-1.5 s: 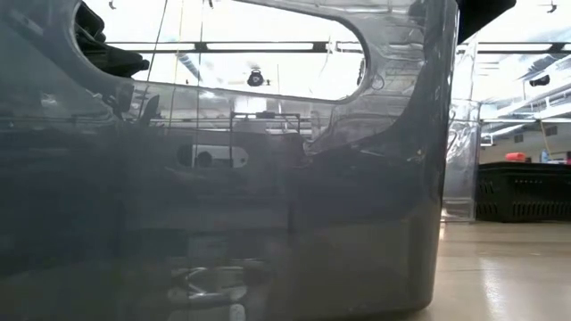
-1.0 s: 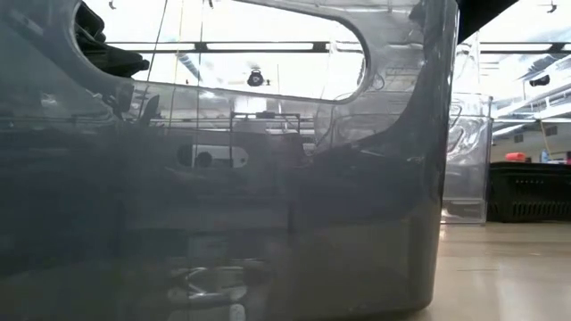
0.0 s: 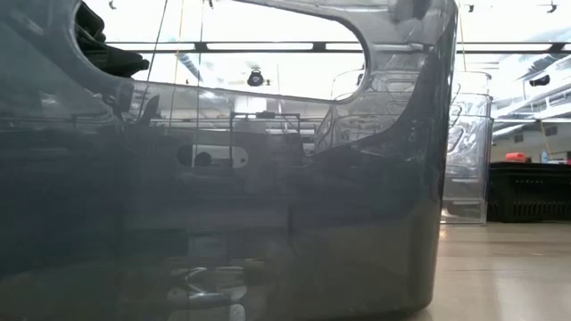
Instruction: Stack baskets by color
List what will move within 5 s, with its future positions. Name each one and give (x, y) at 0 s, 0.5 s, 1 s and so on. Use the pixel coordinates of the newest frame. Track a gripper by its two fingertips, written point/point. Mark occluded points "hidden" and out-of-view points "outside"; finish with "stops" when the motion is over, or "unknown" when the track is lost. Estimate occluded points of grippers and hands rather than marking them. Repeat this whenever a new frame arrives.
robot's left gripper: (145, 65)/(142, 63) (145, 65)/(142, 63) (145, 66)/(142, 63) (145, 66)/(142, 63) (145, 66)/(142, 63) (145, 65)/(142, 63) (145, 65)/(142, 63) (154, 48)/(151, 47) stops
robot's right gripper: (409, 3)/(391, 24) outside outside/(370, 20) outside outside outside outside outside outside (491, 1)/(467, 22) (485, 32)/(466, 45)

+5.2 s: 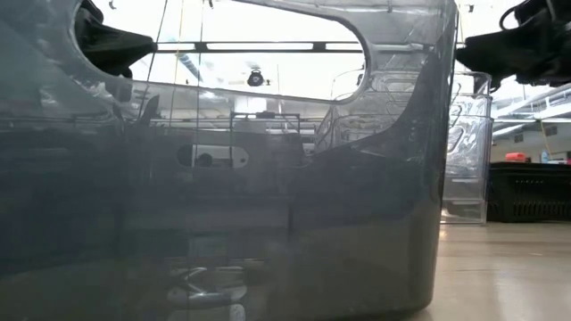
smoky gray plastic basket: (94, 174) (94, 174) (94, 174) (94, 174) (94, 174) (94, 174) (94, 174) (94, 174) (91, 163) (78, 122) (60, 65)
robot's left gripper: (155, 48)/(153, 45) (156, 50)/(155, 47) (165, 62)/(165, 62) (145, 85)/(145, 84) (140, 84)/(140, 83) (122, 111)/(123, 105) (122, 147)/(122, 147) (108, 175)/(109, 176) (104, 155)/(104, 155) (121, 7)/(120, 6) outside
robot's right gripper: (462, 46)/(451, 55) (427, 84)/(427, 89) stops

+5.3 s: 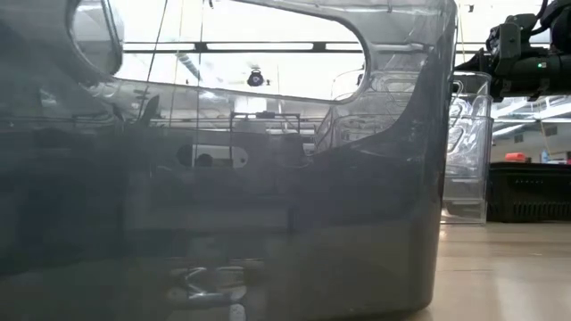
smoky gray plastic basket: (214, 156) (214, 156) (214, 156) (214, 156) (214, 156) (214, 156) (214, 156) (214, 156) (214, 156) (244, 155) (265, 128)
smoky gray plastic basket: (49, 31) (47, 46) (35, 97) (27, 136) stops
robot's left gripper: outside outside outside outside outside (38, 53)/(38, 20) (190, 91)/(201, 79) (202, 122)/(203, 114) (215, 141)/(219, 131) (214, 161)/(218, 156) (221, 145)/(221, 144)

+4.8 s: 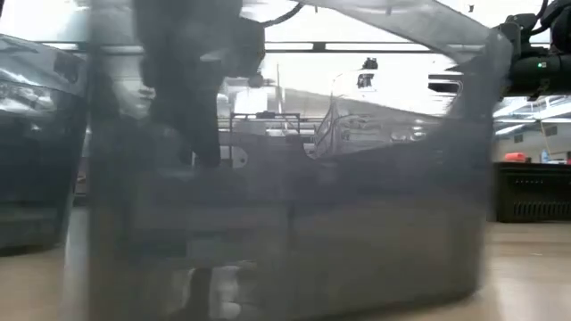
smoky gray plastic basket: (290, 153) (229, 90) (167, 27) (129, 0) (46, 18) (37, 49) (29, 79) (25, 91) (22, 98) stops
smoky gray plastic basket: (27, 136) (27, 136) (27, 136) (27, 136) (27, 136) (27, 136) (22, 130) stops
robot's left gripper: (214, 162)/(215, 162) (233, 64)/(233, 63) outside outside outside (8, 7)/(8, 6) outside outside (8, 54)/(9, 49) (135, 45)/(138, 44) (128, 96)/(128, 97)

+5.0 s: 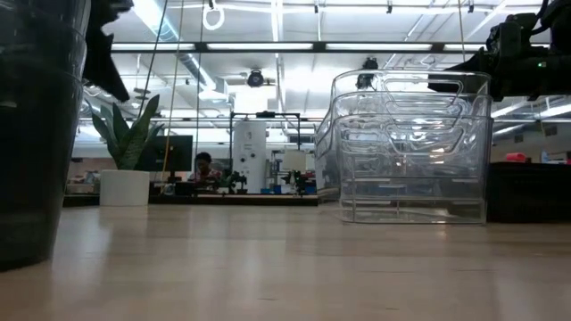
robot's left gripper: (128, 96)/(128, 97) (165, 101)/(165, 100) (201, 94)/(201, 94) (186, 72)/(186, 72) (164, 65)/(164, 65) (159, 83)/(159, 83) (158, 90)/(156, 88) stops

